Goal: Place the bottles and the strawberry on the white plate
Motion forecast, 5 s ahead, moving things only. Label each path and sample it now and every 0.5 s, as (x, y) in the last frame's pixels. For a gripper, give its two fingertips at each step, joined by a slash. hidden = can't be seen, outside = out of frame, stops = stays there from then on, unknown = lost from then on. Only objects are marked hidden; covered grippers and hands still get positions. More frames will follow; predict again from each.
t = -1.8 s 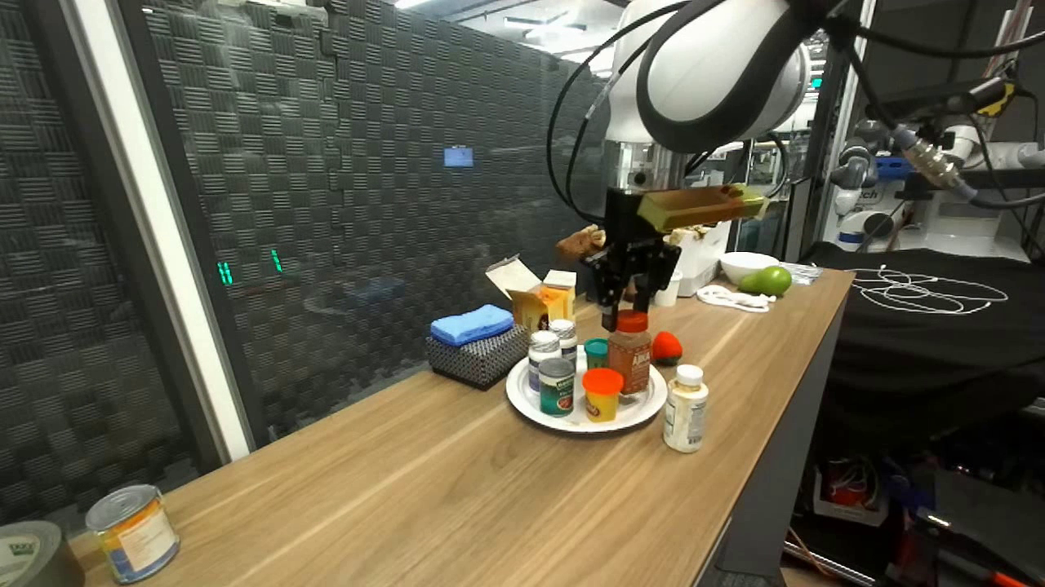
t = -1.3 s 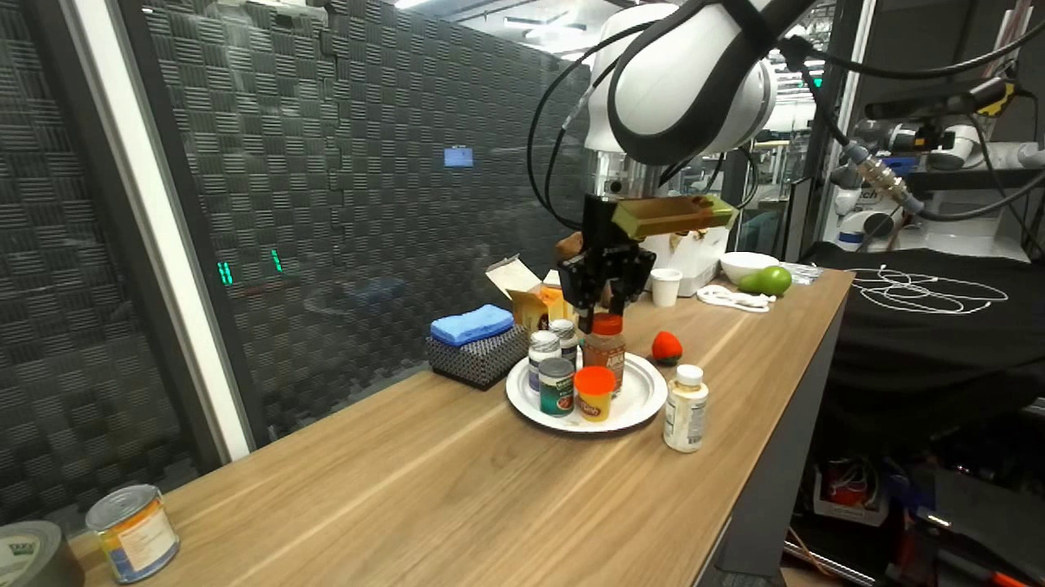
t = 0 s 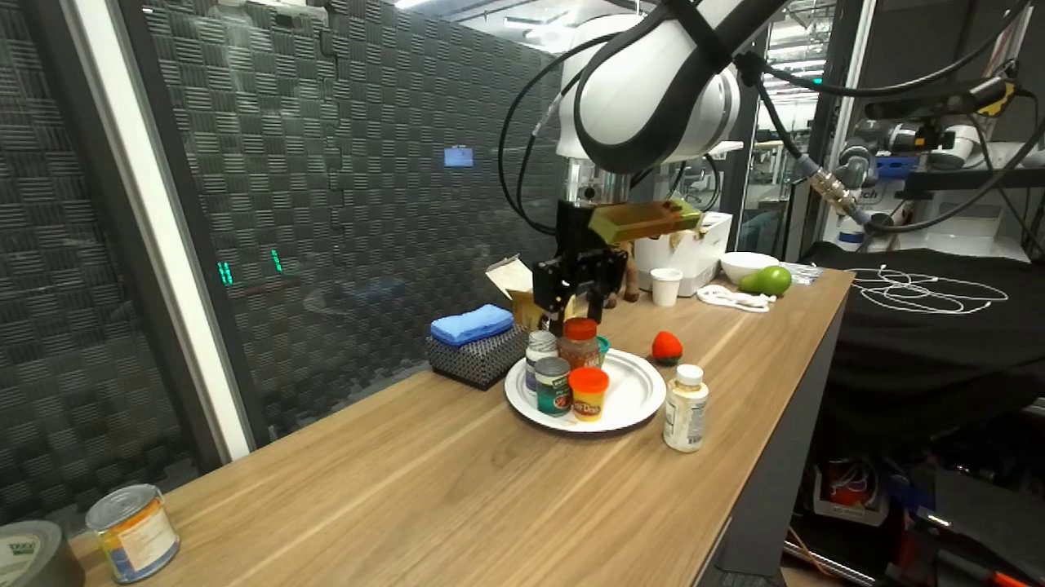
red toy strawberry: (666, 347) (666, 347) (666, 347) (666, 347) (667, 347) (669, 347) (665, 340) (649, 322) (629, 333) (619, 386) (617, 383)
gripper: (592, 323)/(559, 334) (629, 276)/(579, 287) (694, 298)/(643, 308) (699, 313)/(649, 324) (696, 338)/(645, 346) (698, 351)/(650, 357) (686, 353)/(658, 356) (661, 327)/(631, 330) (643, 342)/(615, 347) (653, 335)/(606, 344) (655, 318)/(605, 327)

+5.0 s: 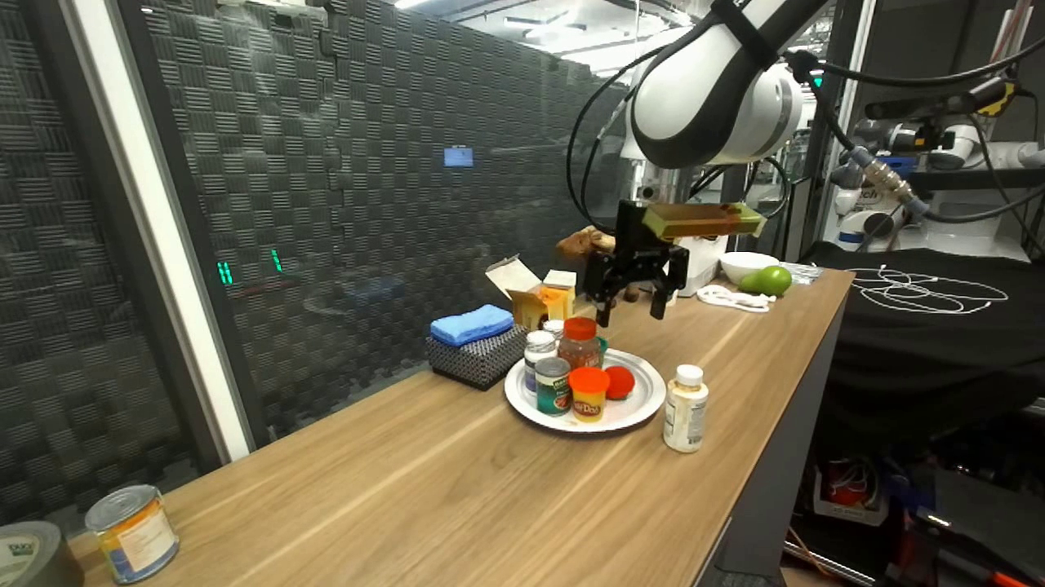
white pill bottle: (686, 409) (686, 409) (686, 409) (686, 409) (686, 409) (687, 405) (686, 393) (674, 367) (655, 371) (636, 377) (624, 379)
gripper: (655, 318)/(605, 327) (672, 304)/(618, 314) (709, 349)/(649, 370) (726, 356)/(668, 382) (715, 373)/(682, 388) (705, 369)/(687, 377) (701, 357)/(684, 367) (688, 330)/(672, 340) (660, 324)/(643, 333) (646, 343)/(629, 351) (641, 348)/(623, 356)

